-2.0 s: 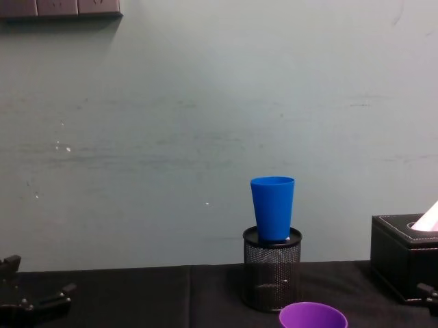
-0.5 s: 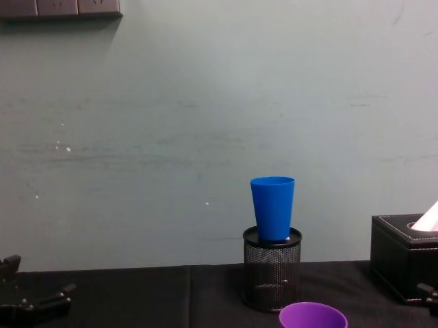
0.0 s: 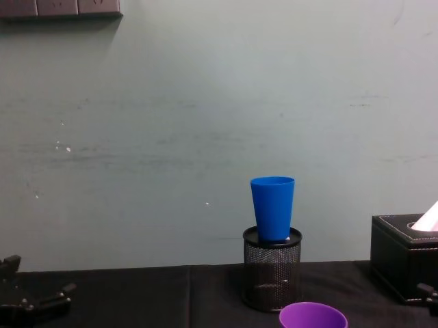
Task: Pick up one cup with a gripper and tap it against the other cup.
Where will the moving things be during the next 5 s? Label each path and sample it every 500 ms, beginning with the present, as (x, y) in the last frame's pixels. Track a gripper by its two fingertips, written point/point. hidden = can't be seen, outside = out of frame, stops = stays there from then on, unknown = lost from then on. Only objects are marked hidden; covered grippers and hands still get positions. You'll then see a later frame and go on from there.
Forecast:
purple plastic cup: (313, 320) (313, 320) (313, 320) (313, 320) (313, 320) (313, 320) (313, 319) (313, 318) (315, 314) (321, 288) (321, 246)
right gripper: (420, 289)/(437, 266) (417, 266)/(437, 246) (381, 310)/(415, 299) (330, 327)/(375, 321) (294, 327)/(339, 319) (282, 327)/(328, 318) (281, 327)/(324, 319) (282, 327)/(321, 320) (284, 322)/(320, 312) (291, 286)/(327, 267) (289, 236)/(326, 222)

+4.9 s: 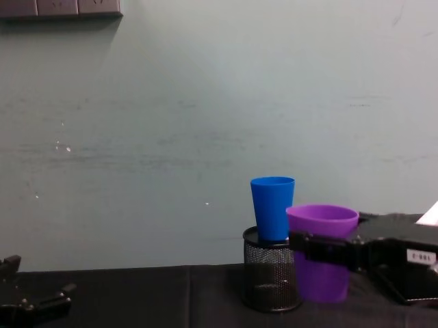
purple plastic cup: (322, 251) (316, 228) (316, 228) (316, 228) (316, 228) (316, 228) (316, 228) (308, 223) (300, 217) (287, 222) (283, 216)
right gripper: (290, 241)/(327, 226) (285, 216)/(321, 204) (285, 216)/(321, 205) (285, 217)/(321, 205) (285, 217)/(321, 205) (285, 217)/(321, 205) (285, 217)/(321, 205) (279, 211)/(313, 201) (272, 206)/(304, 196) (260, 212)/(291, 202) (257, 206)/(286, 197)

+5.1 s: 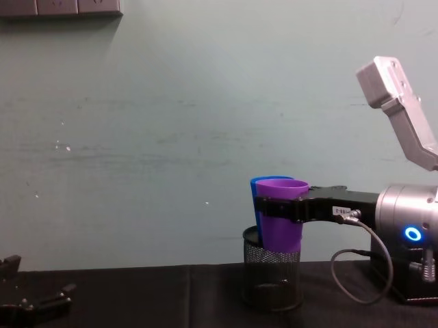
purple plastic cup: (282, 214) (279, 207) (276, 201) (274, 197) stops
right gripper: (257, 204)/(286, 195) (254, 197)/(283, 188) (252, 190)/(280, 182) (250, 187)/(278, 179) stops

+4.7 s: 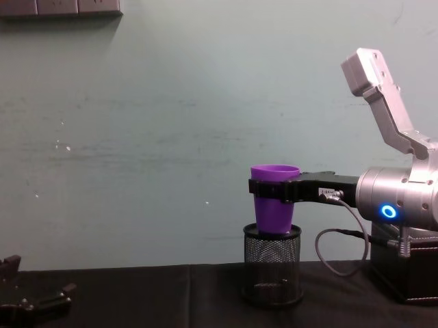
purple plastic cup: (274, 197) (272, 197) (270, 196) (275, 204) (296, 238) (315, 285) (322, 308) (324, 313) stops
right gripper: (250, 187)/(278, 179) (247, 185)/(276, 178) (245, 184)/(274, 177) (249, 193)/(280, 184) (267, 229)/(301, 215) (285, 282)/(321, 263) (293, 317)/(328, 295) (295, 327)/(329, 308) (292, 327)/(333, 311) (289, 320)/(336, 296) (319, 286)/(370, 262)

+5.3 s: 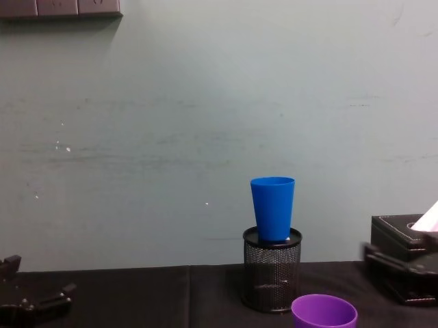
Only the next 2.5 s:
right gripper: (365, 251)/(421, 236) (384, 265)/(428, 248) (404, 279)/(435, 259) (411, 284)/(437, 263) stops

